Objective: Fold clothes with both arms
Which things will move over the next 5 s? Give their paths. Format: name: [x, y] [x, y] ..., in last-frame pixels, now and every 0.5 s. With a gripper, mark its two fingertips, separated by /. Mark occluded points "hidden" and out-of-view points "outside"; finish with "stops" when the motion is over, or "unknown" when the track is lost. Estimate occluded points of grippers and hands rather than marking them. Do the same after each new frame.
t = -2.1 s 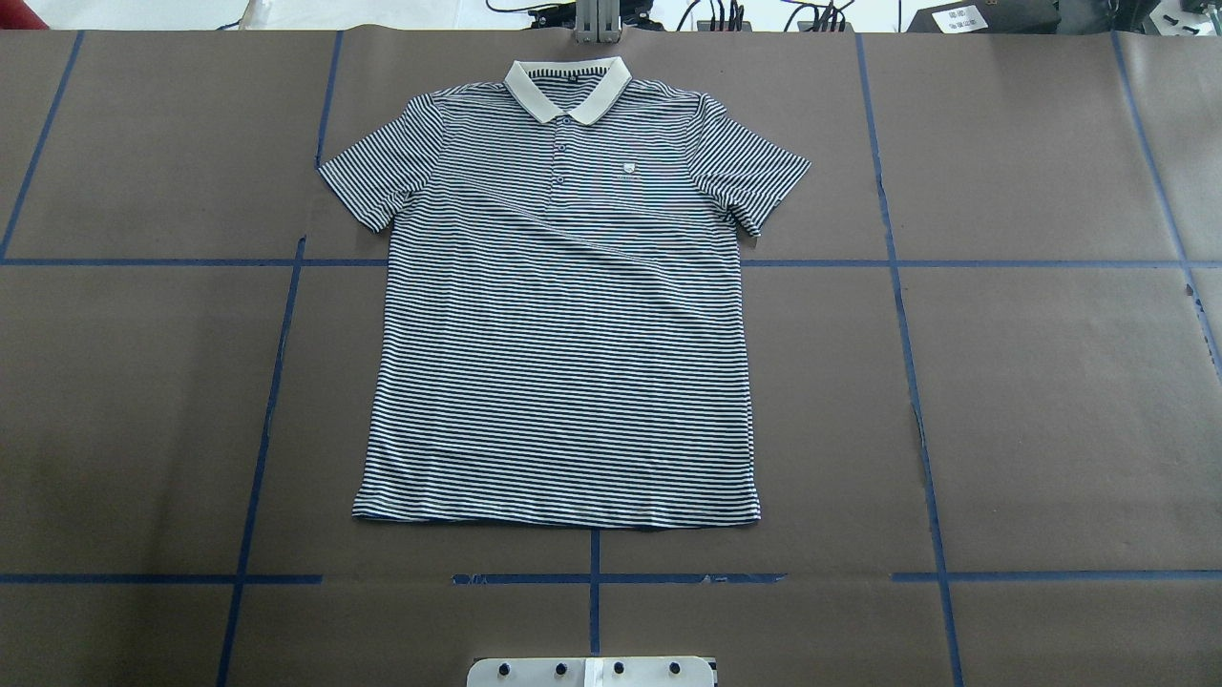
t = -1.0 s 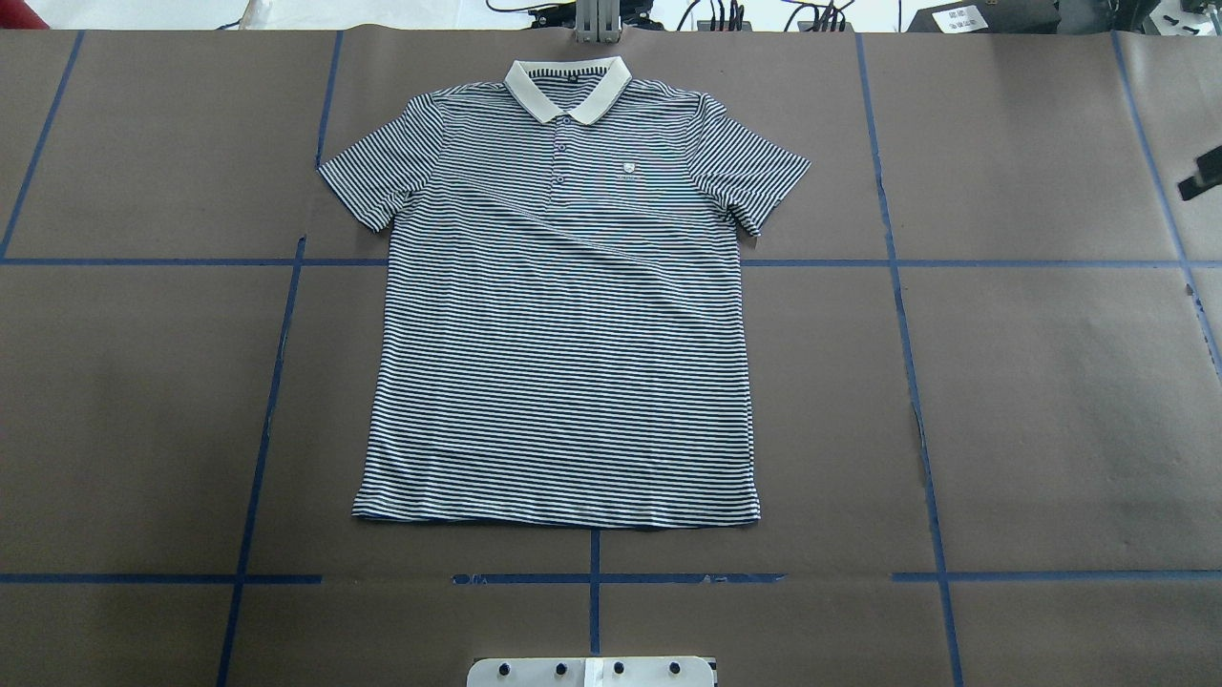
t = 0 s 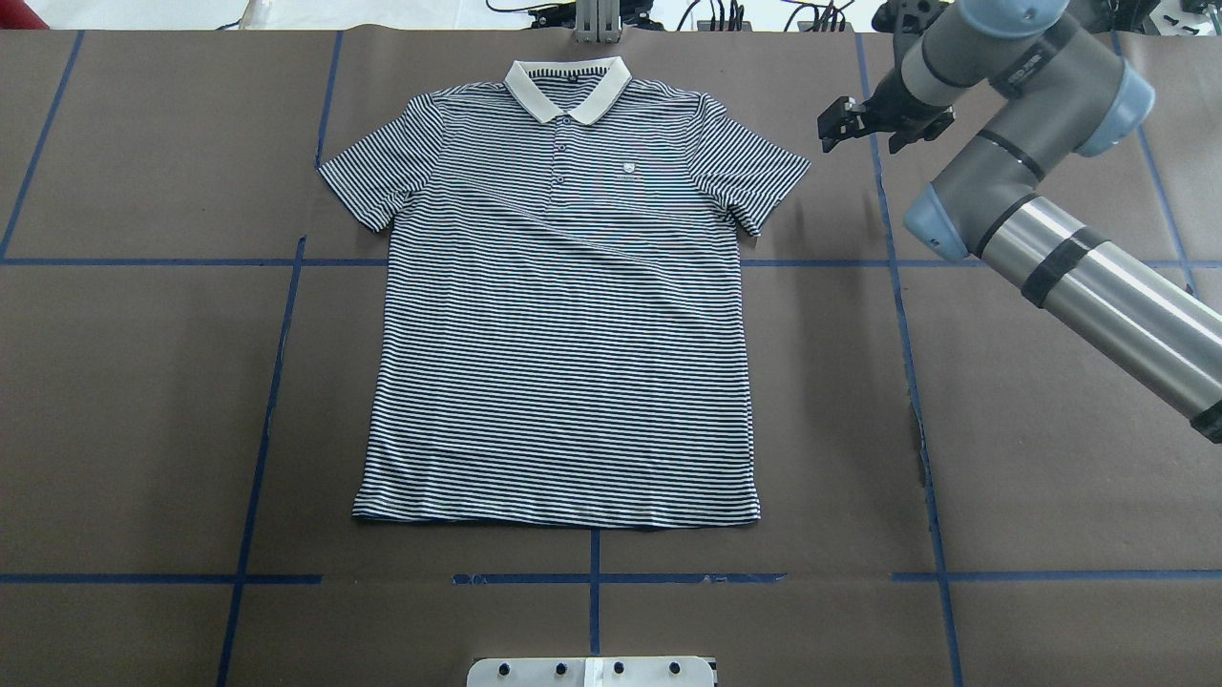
robot's right gripper: [823, 148]/[884, 149] [774, 167]/[834, 163] [773, 176]/[829, 171] [778, 176]/[820, 172] [775, 170]/[799, 167] [769, 156]/[770, 156] [775, 146]/[788, 144] [779, 145]/[828, 134] [771, 150]/[826, 139] [773, 162]/[824, 152] [789, 162]/[801, 159]

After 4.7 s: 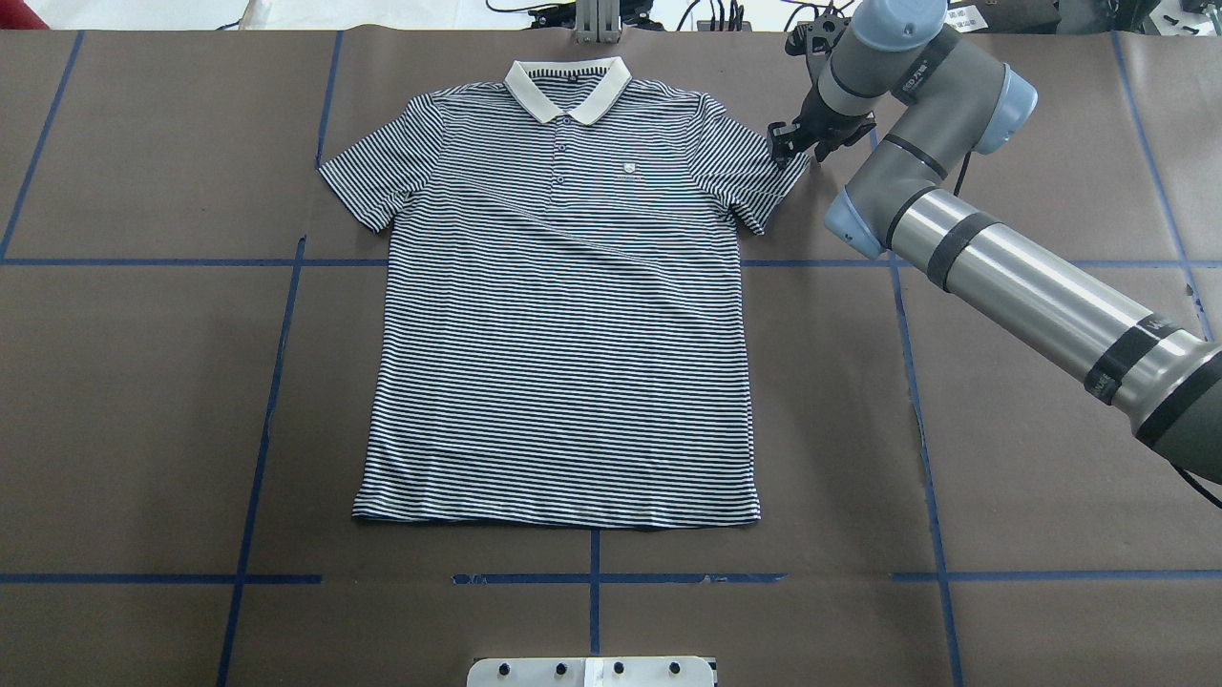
robot's left gripper: outside outside outside outside outside outside outside/[64, 72] [182, 106]/[254, 101] [265, 147]/[328, 137] [301, 176]/[360, 168] [304, 177]/[362, 170]
robot's right gripper: [778, 164]/[817, 156] [790, 157]/[791, 156] [750, 139]/[752, 139] [673, 143]/[674, 143] [653, 133]/[654, 133] [632, 138]/[665, 131] [606, 141]/[672, 135] [676, 164]/[751, 163] [701, 174]/[777, 174] stops

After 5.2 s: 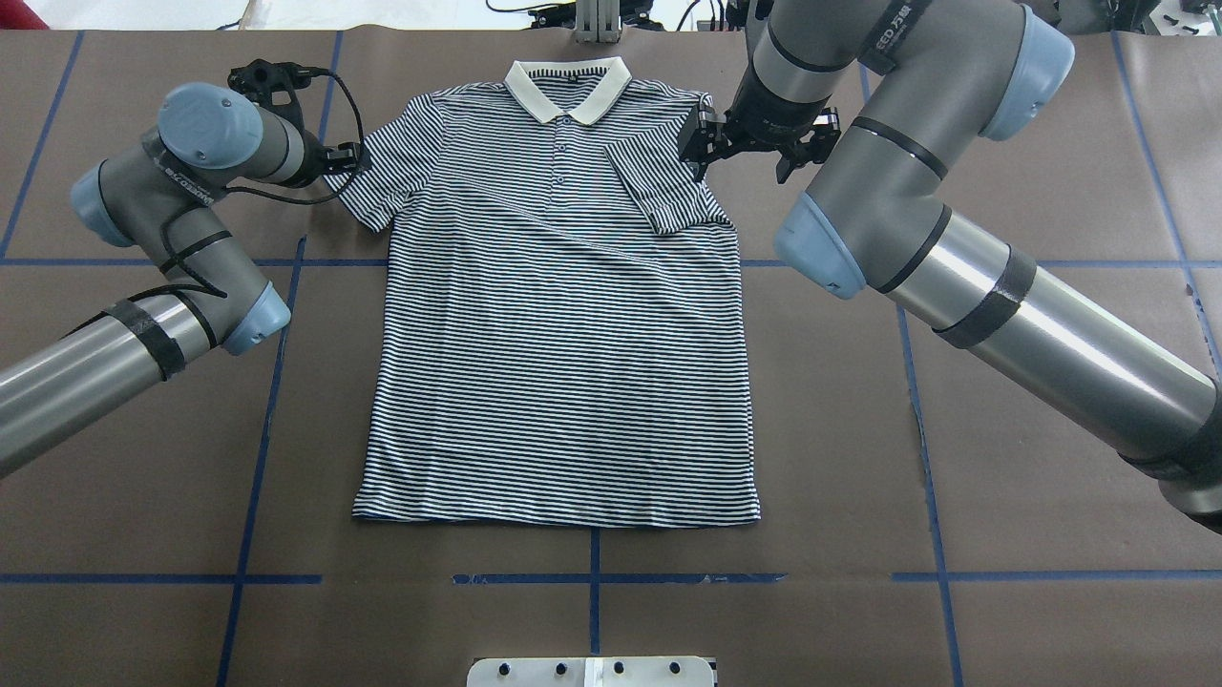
robot's left gripper: [304, 177]/[361, 170] [315, 176]/[354, 171] [339, 169]/[349, 168] [372, 148]/[373, 147] [451, 148]/[453, 148] [491, 142]/[493, 141] [490, 143]/[526, 131] [457, 179]/[519, 162] [348, 240]/[419, 234] [294, 273]/[368, 268] [295, 273]/[369, 268]
robot's right gripper: [699, 176]/[775, 177] [697, 177]/[773, 178] [697, 178]/[771, 179] [697, 176]/[771, 177] [702, 181]/[776, 181] [705, 182]/[779, 183] [705, 183]/[778, 183] [715, 203]/[790, 211] [738, 342]/[814, 354] [723, 469]/[798, 484] [719, 514]/[792, 525]

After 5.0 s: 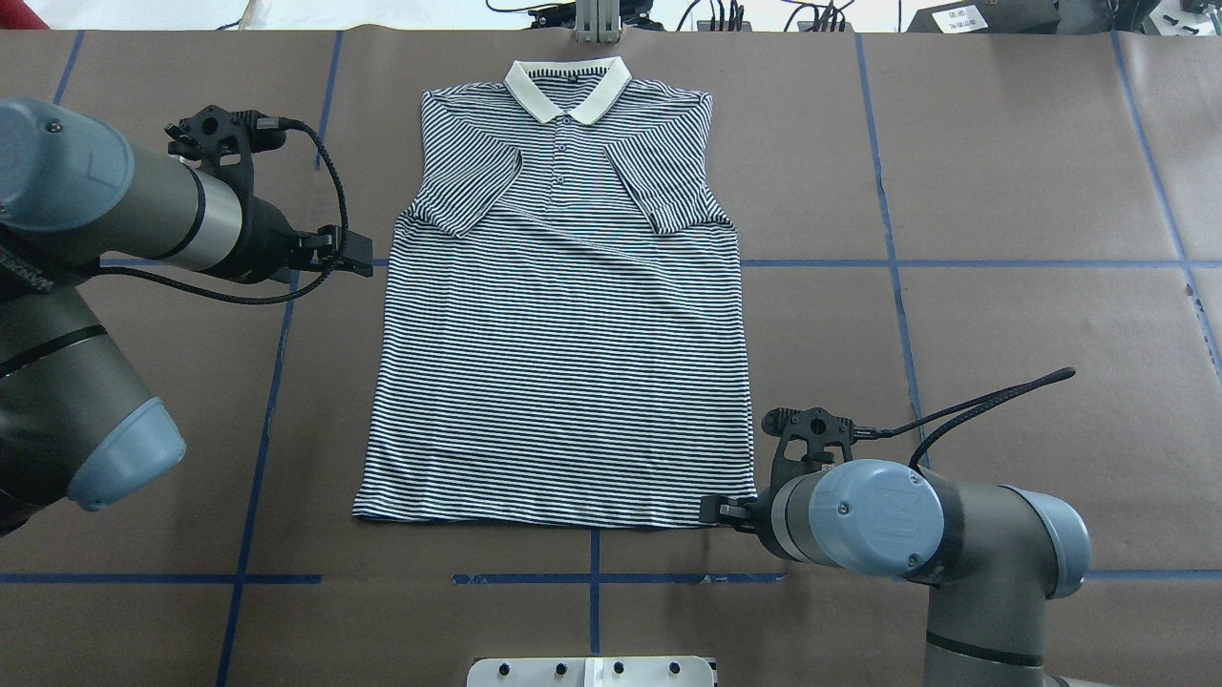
robot's left gripper: [295, 273]/[369, 268] [299, 272]/[373, 266] [298, 272]/[373, 266] [299, 271]/[374, 265] [301, 272]/[375, 266] [318, 339]/[391, 318] [337, 478]/[407, 446] [336, 509]/[405, 478] [338, 515]/[401, 487] [354, 510]/[394, 492] [380, 501]/[382, 501]
robot's right gripper: [719, 514]/[792, 525] [709, 503]/[780, 514] [713, 496]/[777, 507] [720, 502]/[754, 508] [733, 502]/[736, 503] [728, 490]/[730, 491] [721, 487]/[723, 487] [720, 482]/[722, 482] [719, 480]/[721, 481] stops

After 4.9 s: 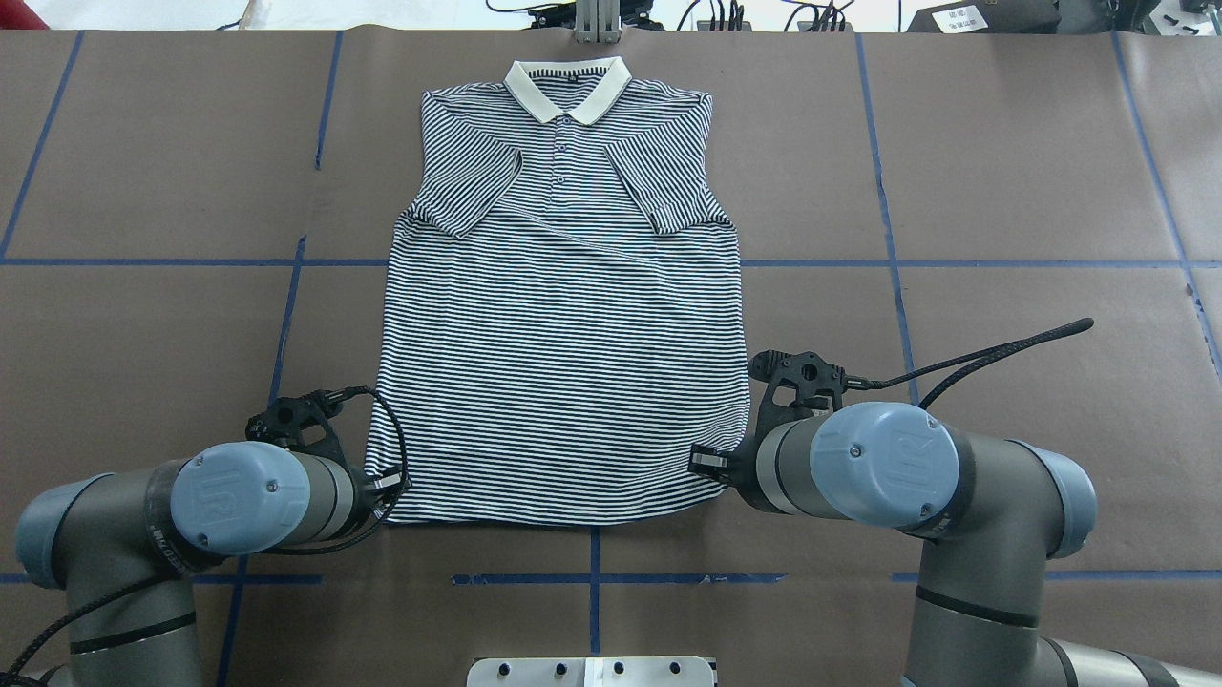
striped polo shirt: [561, 305] [567, 341] [572, 377] [577, 406] [577, 335] [571, 306] [567, 294] [563, 284] stops
robot's left gripper: [377, 502]/[382, 500] [380, 510]/[381, 510] [393, 613]/[394, 612] [402, 622]/[403, 622] [377, 467]/[379, 466] [385, 332]/[386, 332] [381, 241]/[382, 240] [378, 220]/[379, 220] [378, 218]/[379, 218] [376, 210]/[377, 210] [384, 205]/[385, 204]
robot's right gripper: [721, 472]/[723, 473] [737, 482]/[739, 482] [799, 540]/[801, 540] [793, 532]/[795, 533] [767, 353]/[769, 353] [730, 230]/[732, 230] [707, 185]/[709, 185] [701, 160]/[703, 160] [700, 147]/[702, 147] [701, 144]/[703, 144] [691, 140]/[693, 140]

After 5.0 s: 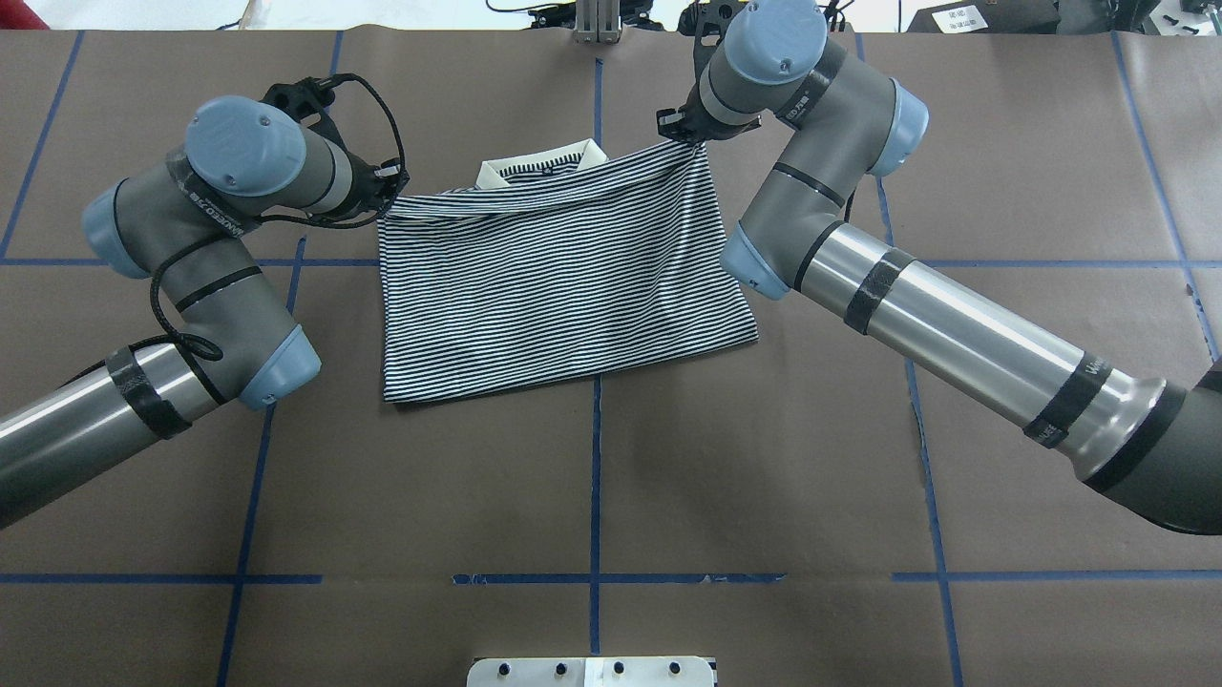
striped polo shirt: [561, 275] [561, 276] [561, 277] [561, 277] [561, 277] [561, 277] [561, 277] [591, 295] [647, 330] [715, 401] [734, 444]
robot's left gripper: [384, 205]/[385, 204] [370, 209]/[404, 194] [363, 211]/[426, 185] [373, 208]/[437, 181] [375, 208]/[439, 181] [375, 208]/[440, 180] [372, 211]/[437, 184] [373, 212]/[438, 186] [375, 212]/[440, 185] [385, 218]/[451, 191] [402, 242]/[467, 215]
robot's right gripper: [691, 140]/[693, 140] [680, 147]/[721, 144] [697, 193]/[759, 187] [707, 279]/[773, 275] [714, 318]/[779, 312] [719, 325]/[778, 320] [741, 327]/[751, 326] [753, 330]/[754, 330] [818, 383]/[819, 383] [900, 537]/[901, 537] [868, 621]/[890, 619]

